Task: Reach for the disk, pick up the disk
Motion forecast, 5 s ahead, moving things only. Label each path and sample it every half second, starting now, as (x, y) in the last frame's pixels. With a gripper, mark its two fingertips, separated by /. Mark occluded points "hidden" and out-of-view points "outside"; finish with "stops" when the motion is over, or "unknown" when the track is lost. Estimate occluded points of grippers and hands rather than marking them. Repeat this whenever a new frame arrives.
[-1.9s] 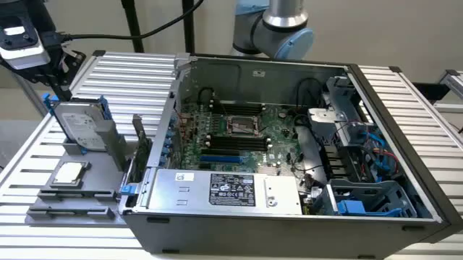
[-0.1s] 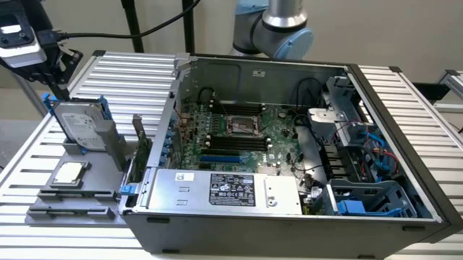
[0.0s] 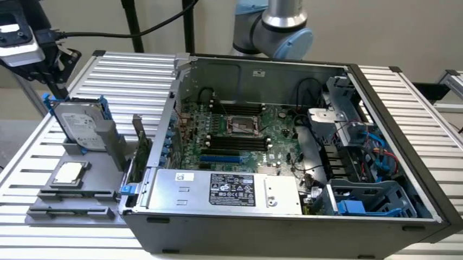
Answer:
black two-finger gripper: (60, 98)/(65, 97) (55, 94)/(60, 93) (54, 92)/(59, 91) stops

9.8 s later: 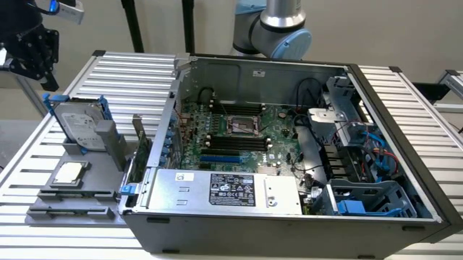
black two-finger gripper: (52, 90)/(56, 87) (53, 91)/(56, 87) (53, 91)/(56, 87) (53, 92)/(57, 87) (52, 95)/(60, 84) (50, 99)/(63, 83) (52, 102)/(65, 85) (53, 104)/(66, 87) (53, 106)/(66, 89) (55, 108)/(67, 91) (56, 110)/(68, 93)

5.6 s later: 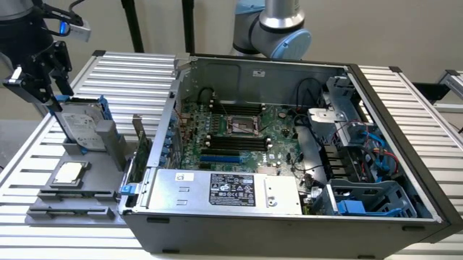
black two-finger gripper: (56, 111)/(69, 95) (57, 112)/(69, 95) (57, 113)/(70, 96) (58, 114)/(71, 98) (58, 116)/(71, 99) (59, 117)/(72, 100) (59, 118)/(72, 101) (60, 118)/(72, 102) (61, 118)/(72, 103) (62, 118)/(71, 105) (63, 117)/(69, 108)

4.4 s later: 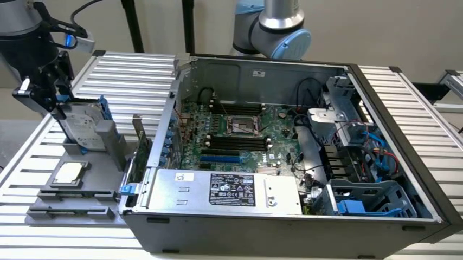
black two-finger gripper: (61, 118)/(72, 104) (62, 118)/(70, 107) (63, 117)/(69, 109) (63, 117)/(68, 110) (64, 116)/(68, 110) stops

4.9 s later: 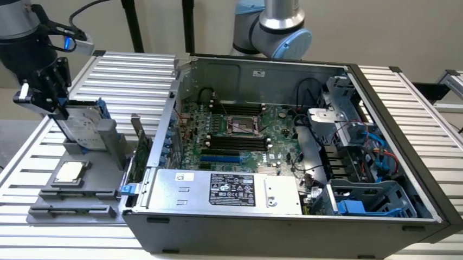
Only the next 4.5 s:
hard disk in blue caddy: (80, 125) (80, 125) (80, 124) (80, 123) (79, 120) (79, 118) (78, 115) (77, 109) (76, 99) (75, 90)
black two-finger gripper: (62, 119)/(67, 113) (63, 119)/(67, 113) (63, 119)/(67, 113) (62, 117)/(66, 111) (60, 114)/(64, 108) (58, 111)/(62, 105) (56, 107)/(60, 102) (53, 100)/(57, 94) (50, 90)/(54, 84) (47, 79)/(52, 74)

